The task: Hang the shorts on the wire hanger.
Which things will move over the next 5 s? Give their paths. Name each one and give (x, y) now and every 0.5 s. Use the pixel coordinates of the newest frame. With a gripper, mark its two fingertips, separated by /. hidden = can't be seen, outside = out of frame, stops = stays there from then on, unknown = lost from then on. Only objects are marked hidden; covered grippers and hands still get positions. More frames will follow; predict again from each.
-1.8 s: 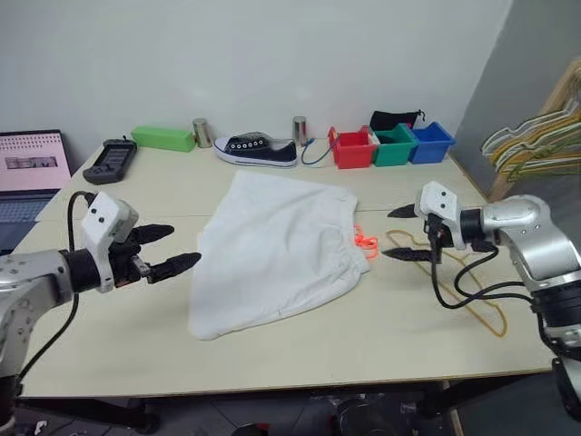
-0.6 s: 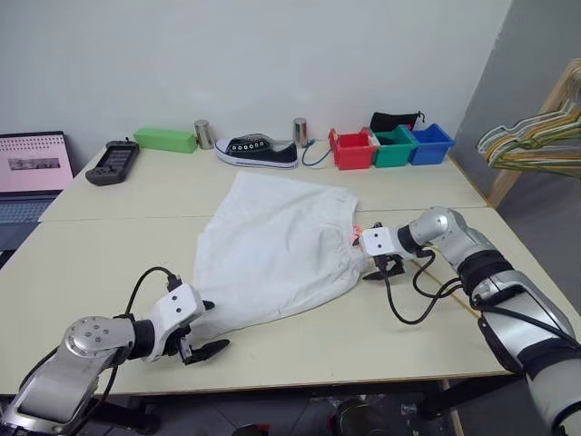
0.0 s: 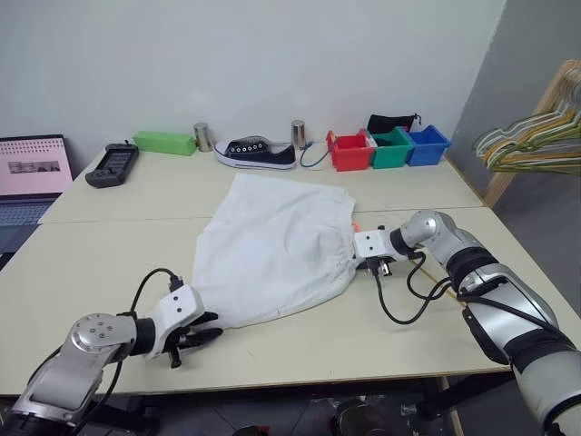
white shorts with orange drawstring: (273, 250) (274, 263) (272, 273) (270, 283) (263, 291) (258, 292) (253, 294) (249, 296) stops
yellow wire hanger: (451, 273) (451, 273) (451, 273) (451, 273) (441, 267) (433, 262) (426, 256) (385, 220) (331, 183) (306, 178) (304, 174)
left gripper: (218, 316)/(223, 331) (192, 334)/(195, 339) (239, 295)/(247, 316) (287, 256)/(298, 293) (314, 245)/(327, 287) (314, 247)/(326, 288) (314, 248)/(325, 289) (274, 207)/(295, 239) (248, 182)/(270, 209) (270, 212)/(277, 236) (271, 223)/(272, 227)
right gripper: (353, 260)/(355, 266) (360, 286)/(361, 292) (395, 270)/(387, 283) (430, 254)/(413, 275) (453, 259)/(438, 275) (455, 265)/(445, 276) (457, 271)/(452, 277) (428, 223)/(427, 227) (382, 166)/(382, 170) (357, 155)/(357, 159) (353, 152)/(353, 155)

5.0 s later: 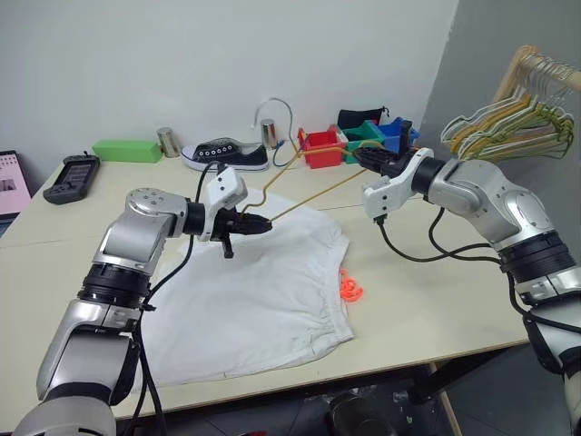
white shorts with orange drawstring: (248, 297) (248, 297) (248, 297) (248, 297) (248, 297) (248, 297) (252, 295) (264, 288) (271, 283) (270, 282) (274, 277)
yellow wire hanger: (304, 174) (307, 183) (318, 197) (327, 207) (327, 199) (335, 206) (389, 227) (419, 274) (440, 309) (434, 310) (429, 308)
left gripper: (271, 223)/(272, 227) (262, 213)/(264, 217) (266, 208)/(268, 212) (270, 203)/(271, 207) (271, 198)/(271, 203) (279, 174)/(282, 199) (263, 227)/(277, 269) (261, 259)/(277, 300) (260, 278)/(278, 318) (261, 277)/(278, 318) (259, 281)/(276, 322)
right gripper: (353, 152)/(353, 155) (354, 175)/(356, 198) (369, 174)/(368, 205) (380, 176)/(378, 208) (379, 196)/(379, 201) (380, 208)/(380, 213) (427, 281)/(426, 285) (442, 347)/(442, 351) (457, 392)/(458, 396) (453, 393)/(454, 397) (450, 393)/(450, 397)

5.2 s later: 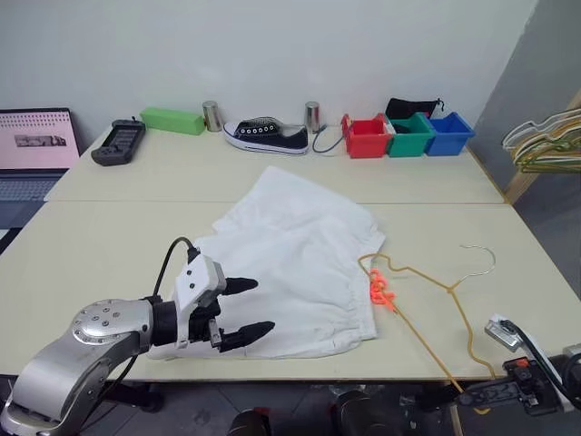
white shorts with orange drawstring: (278, 275) (278, 275) (273, 273) (274, 272) (272, 272) (271, 269) (261, 267) (251, 264) (237, 265) (229, 266) (227, 267)
yellow wire hanger: (433, 312) (448, 313) (432, 305) (420, 302) (399, 278) (382, 251) (352, 227) (321, 204) (297, 194) (289, 192) (287, 192)
left gripper: (258, 283)/(275, 324) (258, 281)/(275, 322) (259, 282)/(275, 324) (258, 286)/(274, 326) (257, 282)/(273, 324) (256, 271)/(271, 313) (258, 225)/(265, 268) (259, 178)/(259, 223) (258, 168)/(255, 201) (253, 180)/(253, 192) (248, 190)/(248, 196)
right gripper: (456, 398)/(457, 402) (468, 393)/(468, 398) (450, 389)/(450, 393) (437, 385)/(438, 389) (407, 348)/(408, 352) (388, 306)/(388, 310) (374, 270)/(374, 274) (360, 233)/(360, 238) (350, 217)/(349, 221) (347, 214)/(346, 218) (355, 205)/(350, 220)

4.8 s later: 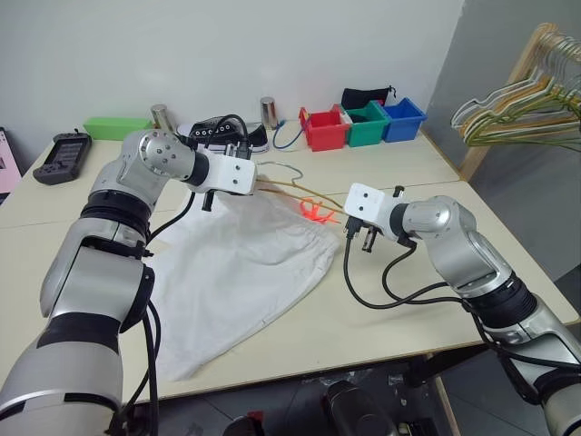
white shorts with orange drawstring: (229, 266) (224, 268) (226, 270) (231, 270) (232, 270) (238, 275) (243, 277) (252, 279) (256, 279) (259, 279) (282, 265)
yellow wire hanger: (290, 191) (282, 194) (267, 194) (265, 192) (265, 192) (261, 206) (256, 215) (261, 204) (257, 216) (254, 228) (277, 216)
left gripper: (251, 184)/(251, 191) (242, 198)/(243, 204) (226, 208)/(228, 214) (223, 211)/(226, 218) (224, 211)/(227, 217) (220, 222)/(223, 228) (212, 230)/(215, 236) (218, 215)/(221, 221) (212, 224)/(214, 230) (205, 233)/(207, 239) (229, 225)/(231, 231)
right gripper: (348, 212)/(347, 216) (367, 195)/(355, 225) (353, 233)/(334, 249) (318, 240)/(309, 245) (316, 238)/(314, 241) (329, 236)/(328, 239) (335, 229)/(335, 233) (342, 230)/(342, 233) (341, 223)/(341, 226) (340, 216)/(340, 219) (335, 205)/(336, 219)

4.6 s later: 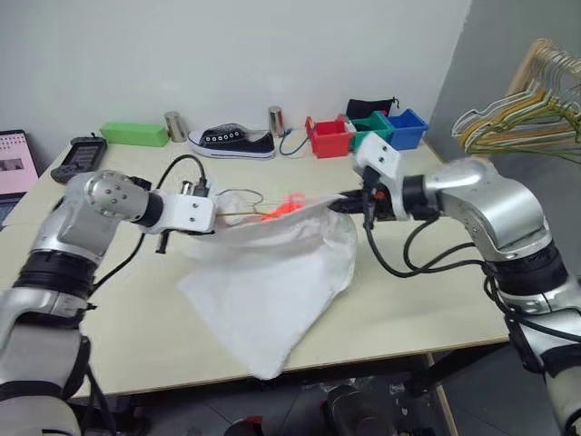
white shorts with orange drawstring: (266, 271) (286, 264) (307, 257) (315, 254) (315, 254) (315, 253) (341, 242) (407, 221) (473, 200) (499, 204) (504, 209)
yellow wire hanger: (261, 218) (281, 216) (301, 214) (309, 217) (310, 218) (319, 211) (361, 195) (446, 171) (530, 146) (563, 153) (570, 164)
left gripper: (213, 226)/(215, 233) (233, 224)/(234, 231) (253, 222)/(254, 229) (259, 221)/(259, 226) (259, 213)/(258, 226) (257, 197)/(255, 228) (279, 172)/(280, 218) (342, 154)/(355, 199) (405, 135)/(429, 180) (413, 130)/(440, 174) (407, 128)/(434, 173)
right gripper: (328, 205)/(329, 208) (337, 205)/(337, 221) (346, 204)/(346, 235) (351, 208)/(351, 233) (353, 215)/(353, 225) (362, 219)/(362, 224) (396, 218)/(395, 222) (457, 206)/(455, 210) (519, 194)/(516, 199) (544, 197)/(541, 202) (551, 193)/(544, 204)

